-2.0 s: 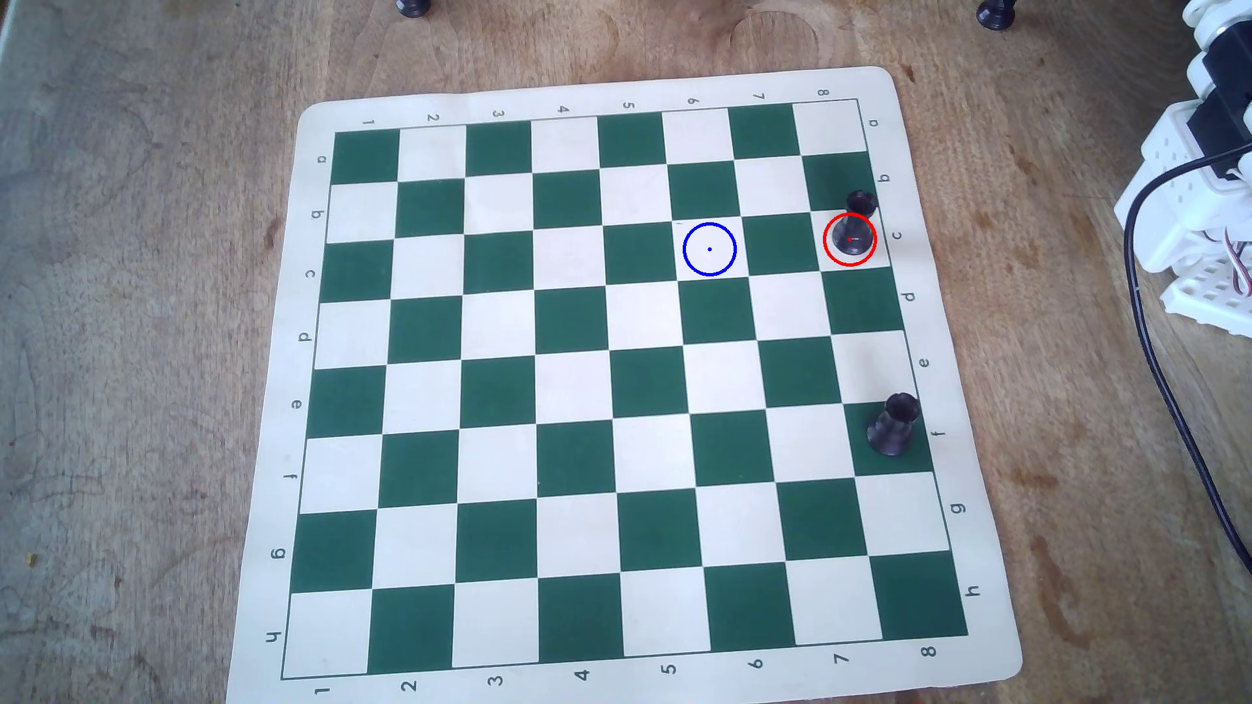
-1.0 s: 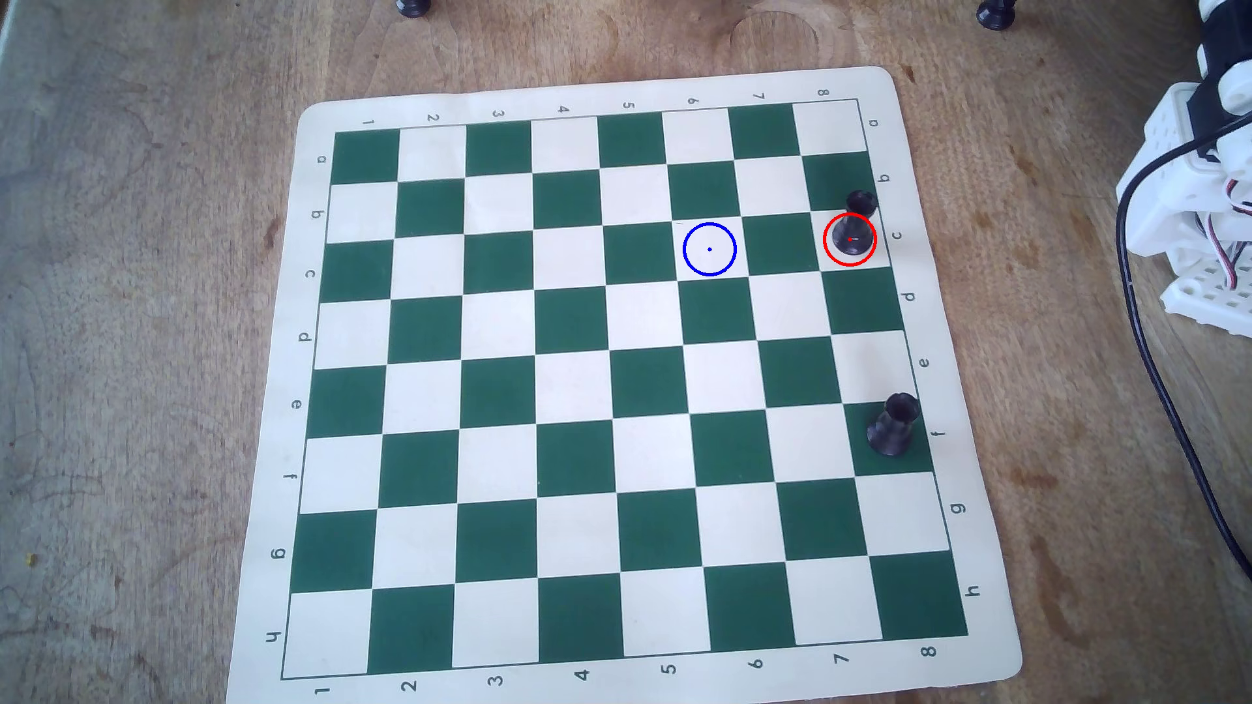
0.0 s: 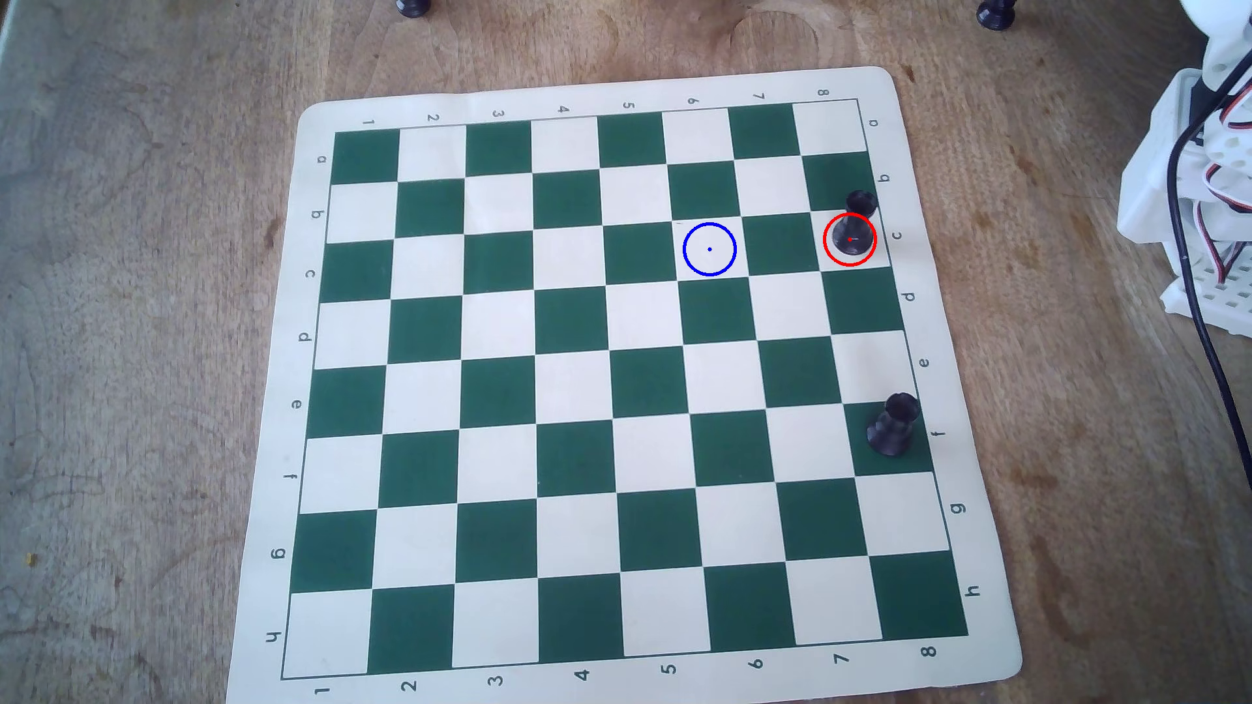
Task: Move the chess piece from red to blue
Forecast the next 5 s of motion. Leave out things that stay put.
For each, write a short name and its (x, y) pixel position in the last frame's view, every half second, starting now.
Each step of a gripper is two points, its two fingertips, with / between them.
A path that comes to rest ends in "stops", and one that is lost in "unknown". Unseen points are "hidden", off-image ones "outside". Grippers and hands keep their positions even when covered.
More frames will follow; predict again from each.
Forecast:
black chess rook: (855, 225) (855, 225) (855, 225) (855, 225) (855, 225) (855, 225) (855, 225) (855, 225) (863, 203) (828, 178) (747, 187)
gripper: outside outside (940, 87)/(950, 61) (992, 155)/(996, 132) (909, 211)/(921, 172) (865, 221)/(880, 184) (833, 221)/(846, 194) (835, 222)/(843, 204) (841, 211)/(846, 202) (820, 163)/(824, 155) (712, 199)/(716, 190)

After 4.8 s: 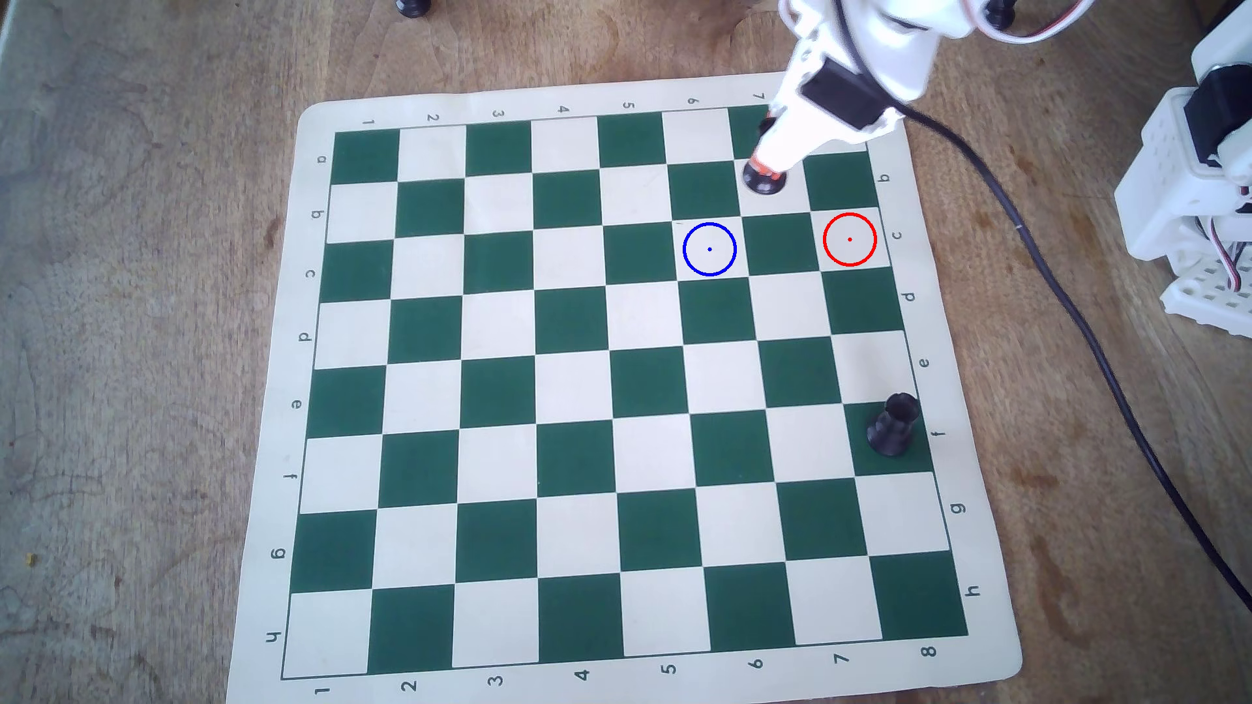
black chess rook: (767, 164) (716, 221) (713, 233) stops
gripper: (742, 169)/(746, 160) (692, 234)/(697, 225) (689, 260)/(694, 251) (688, 260)/(701, 235) (677, 228)/(694, 193) (865, 90)/(865, 90) outside outside outside outside outside

